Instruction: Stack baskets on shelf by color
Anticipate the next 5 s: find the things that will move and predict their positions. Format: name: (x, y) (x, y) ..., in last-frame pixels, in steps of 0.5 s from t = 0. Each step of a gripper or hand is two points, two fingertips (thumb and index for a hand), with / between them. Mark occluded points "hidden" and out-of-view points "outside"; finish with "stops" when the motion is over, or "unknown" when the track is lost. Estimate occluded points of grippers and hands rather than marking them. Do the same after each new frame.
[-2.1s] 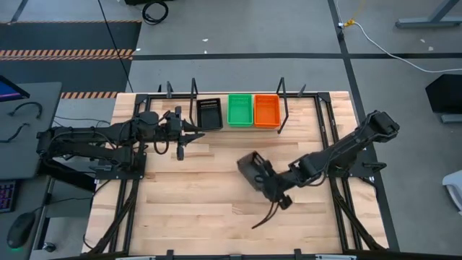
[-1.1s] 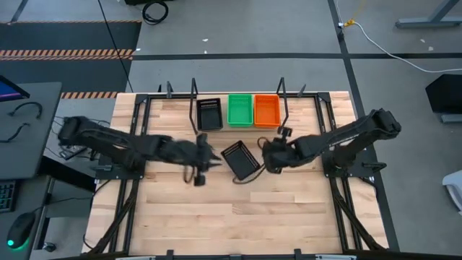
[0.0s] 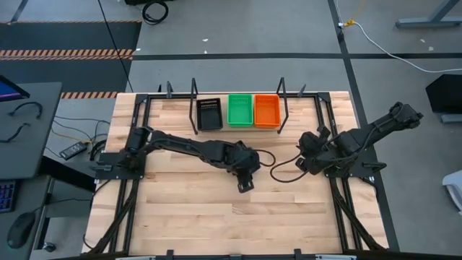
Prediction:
black plastic basket: (240, 160) (240, 160) (240, 159) (235, 152) (228, 141) (219, 128) (209, 114) stops
robot's left gripper: (249, 169)/(251, 178) (249, 169)/(252, 177) (249, 172)/(251, 180) (246, 177)/(246, 177) (237, 170)/(237, 170) (214, 142)/(214, 142) (209, 130)/(209, 130) (211, 125)/(211, 125) (209, 127)/(209, 128) (208, 122)/(210, 131) (206, 123)/(208, 133)
robot's right gripper: (297, 146)/(299, 142) (294, 151)/(296, 147) (293, 153)/(295, 150) (294, 154)/(296, 150) (295, 158)/(297, 154) (282, 157)/(284, 153) (276, 160)/(278, 155) stops

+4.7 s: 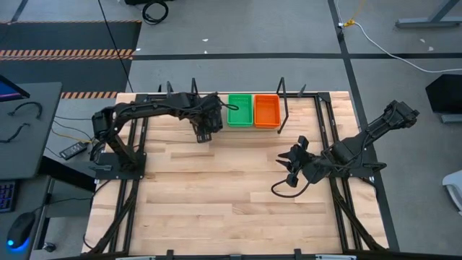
robot's left gripper: (208, 120)/(209, 130) (208, 126)/(209, 135) (211, 126)/(211, 134) (211, 125)/(211, 126) (213, 126)/(213, 127) (211, 125)/(212, 130) (214, 122)/(214, 129) (233, 117)/(233, 125) (236, 122)/(236, 129) stops

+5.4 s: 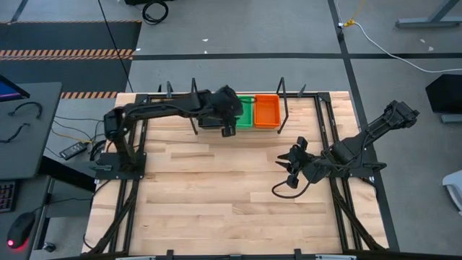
robot's left gripper: (238, 111)/(239, 118) (245, 133)/(246, 138) (220, 142)/(220, 142) (195, 149)/(195, 149) (189, 153)/(189, 153) (185, 153)/(185, 153) stops
robot's right gripper: (276, 162)/(277, 157) (273, 164)/(275, 159) (265, 148)/(266, 145) (278, 143)/(278, 142) (283, 143)/(283, 143) (287, 146)/(287, 146) stops

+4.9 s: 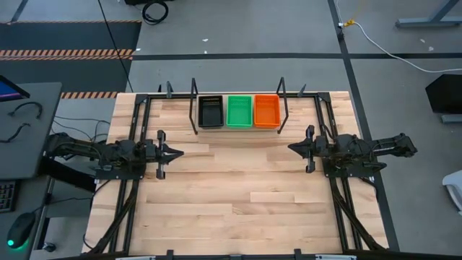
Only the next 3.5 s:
human hand: outside outside (0, 249)/(6, 230) (0, 235)/(7, 221) (1, 234)/(17, 219) stops

